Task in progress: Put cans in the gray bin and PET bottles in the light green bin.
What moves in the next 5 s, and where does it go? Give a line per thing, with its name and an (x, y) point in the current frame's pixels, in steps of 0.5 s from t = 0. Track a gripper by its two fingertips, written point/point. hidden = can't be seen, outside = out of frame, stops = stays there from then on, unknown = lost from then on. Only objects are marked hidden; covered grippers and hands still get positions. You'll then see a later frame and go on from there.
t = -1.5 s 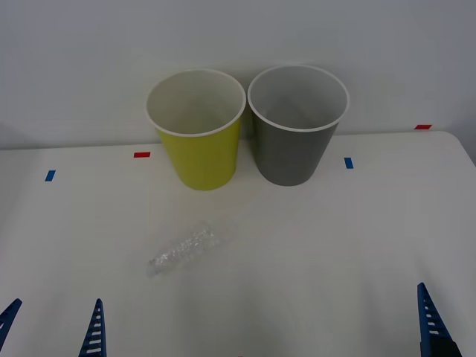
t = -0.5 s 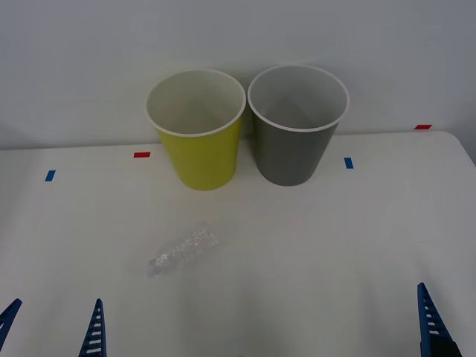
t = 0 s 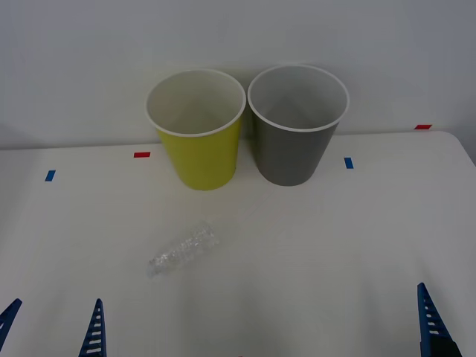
robot's left gripper: (95, 303)/(21, 303) (95, 303)/(21, 303) (95, 303)/(21, 303) (95, 303)/(21, 303) (108, 312)/(37, 309) (126, 309)/(62, 292) (143, 306)/(91, 278) (150, 298)/(105, 265) (155, 296)/(118, 259) (161, 290)/(128, 250) (175, 290)/(147, 246)

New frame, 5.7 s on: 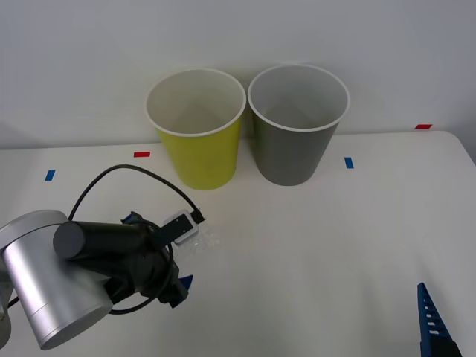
robot's left gripper: (189, 276)/(163, 234) (197, 269)/(171, 231) (205, 265)/(180, 228) (206, 265)/(180, 229) (209, 263)/(179, 231) (212, 263)/(183, 232) (212, 261)/(186, 229) (216, 262)/(191, 230) (206, 251)/(201, 244) (202, 246)/(202, 246) (207, 242)/(206, 241)

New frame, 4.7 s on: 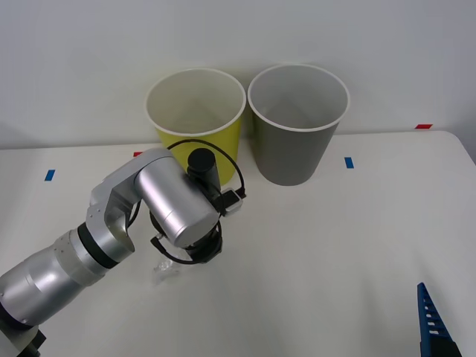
clear plastic PET bottle: (187, 250) (193, 235) (207, 213) (216, 183) (203, 146) (190, 111) (170, 65) (181, 48) (193, 30) (199, 22) (199, 24)
robot's left gripper: (203, 245)/(203, 244) (211, 228)/(210, 228) (223, 204)/(222, 203) (229, 168)/(228, 167) (207, 135)/(207, 134) (209, 98)/(208, 97) (177, 34)/(176, 33) (169, 11)/(167, 10) outside outside outside

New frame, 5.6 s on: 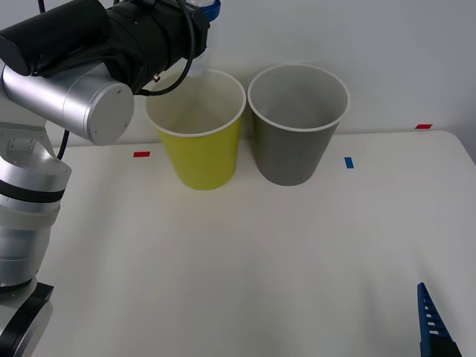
clear plastic PET bottle: (198, 26) (201, 100) hidden hidden hidden hidden hidden hidden hidden hidden hidden
robot's left gripper: (208, 0)/outside (230, 10)/outside (227, 16)/outside (180, 64)/(125, 42) (121, 123)/(63, 105) (102, 164)/(42, 149) (92, 202)/(30, 189) (79, 254)/(14, 248) (62, 296)/outside (61, 314)/outside (60, 314)/outside

